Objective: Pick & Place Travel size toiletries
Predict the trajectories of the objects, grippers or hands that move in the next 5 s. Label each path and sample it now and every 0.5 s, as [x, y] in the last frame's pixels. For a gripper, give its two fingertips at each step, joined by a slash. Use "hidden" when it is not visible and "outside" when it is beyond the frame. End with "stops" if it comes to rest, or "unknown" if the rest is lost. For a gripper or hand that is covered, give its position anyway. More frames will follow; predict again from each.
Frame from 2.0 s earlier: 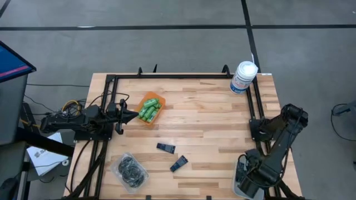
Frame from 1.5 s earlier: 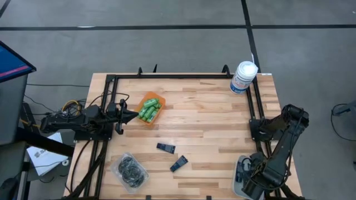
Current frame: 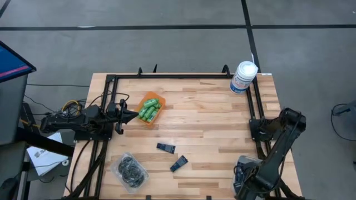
robot's right gripper: [255, 190]/[260, 189] [251, 192]/[256, 191] [257, 196]/[262, 193] [255, 197]/[262, 191] [229, 185]/[236, 178] [196, 162]/[199, 154] [184, 161]/[184, 149] [175, 165]/[172, 153] [175, 173]/[170, 162] [175, 172]/[171, 164] [176, 169]/[175, 164]

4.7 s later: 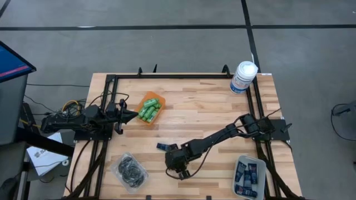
robot's right gripper: [174, 171]/[172, 165] [183, 166]/[182, 162] [203, 166]/[203, 161] [236, 163]/[239, 159] [245, 165]/[250, 163] [246, 170]/[251, 169] [243, 169]/[249, 168] [213, 154]/[222, 148] [168, 143]/[171, 134] [156, 148]/[157, 138] [161, 151]/[164, 142]

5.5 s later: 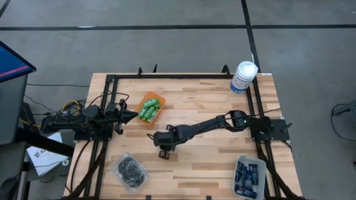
dark blue toiletry tube: [166, 147] [170, 148] [183, 149] [201, 156] hidden hidden hidden hidden [251, 181] stops
robot's right gripper: [164, 148]/[165, 146] [166, 150]/[166, 148] [177, 149]/[177, 147] [201, 156]/[202, 154] [233, 161]/[235, 160] [257, 172]/[259, 171] [256, 176]/[258, 175] [246, 176]/[255, 172] [217, 122]/[220, 118] [221, 80]/[221, 80] [223, 92]/[223, 92]

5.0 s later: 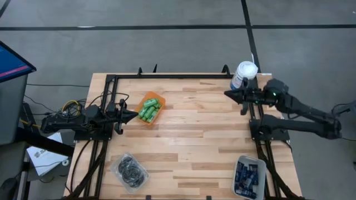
robot's right gripper: [223, 92]/[223, 92] [233, 97]/[233, 97] [227, 103]/[227, 103] [221, 114]/[221, 114] [224, 114]/[224, 114] [223, 119]/[223, 119] stops

